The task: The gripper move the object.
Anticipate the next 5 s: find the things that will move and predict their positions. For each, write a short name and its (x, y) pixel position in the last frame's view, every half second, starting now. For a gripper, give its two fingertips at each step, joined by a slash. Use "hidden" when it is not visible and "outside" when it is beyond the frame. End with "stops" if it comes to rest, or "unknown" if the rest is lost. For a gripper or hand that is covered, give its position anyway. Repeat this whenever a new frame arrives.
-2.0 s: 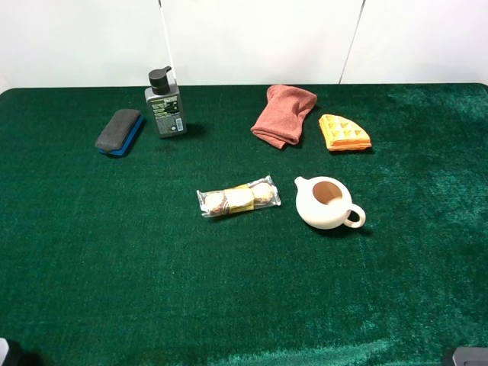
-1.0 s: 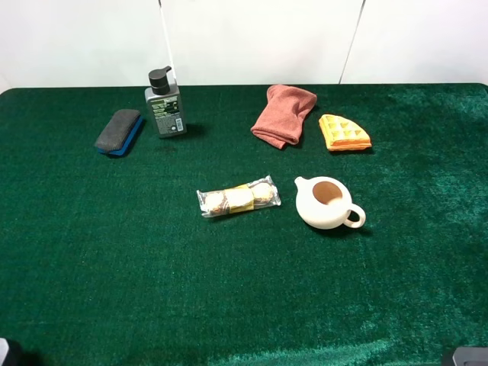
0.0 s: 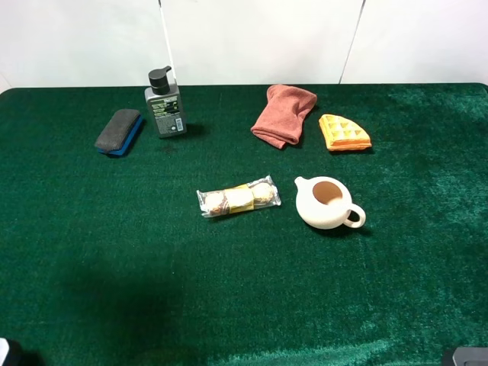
gray pump bottle: (165, 105) (165, 105) (165, 105) (165, 105) (165, 105) (165, 105) (165, 105) (165, 105) (165, 106) (164, 101) (156, 78)
black robot gripper: outside (12, 87)/(17, 78) (70, 84)/(75, 77) (125, 86)/(130, 81) (152, 94)/(154, 87) (172, 108)/(170, 93) (180, 119)/(171, 92) (176, 112)/(172, 100) (175, 111)/(172, 102) (175, 107)/(171, 97) (166, 84)/(163, 75)

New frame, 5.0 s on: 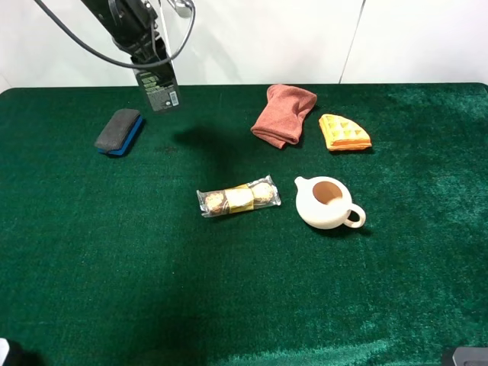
gray pump bottle: (155, 75) (144, 78) (144, 93) (159, 123) (174, 159) (177, 184) (172, 188) stops
black robot gripper: (165, 82)/(162, 73) (158, 83)/(154, 75) (162, 97)/(156, 88) (176, 127)/(169, 117) (189, 164)/(181, 154) (193, 187)/(184, 177) (192, 193)/(182, 182) (192, 193)/(182, 182) (193, 196)/(180, 180) (193, 204)/(174, 168) (178, 181)/(165, 146)

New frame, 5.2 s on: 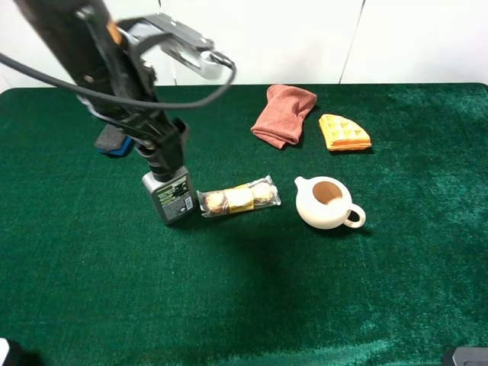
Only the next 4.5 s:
black robot gripper: (172, 172)/(161, 137) (109, 159)/(107, 127) (61, 156)/(63, 136) outside outside outside outside outside outside outside

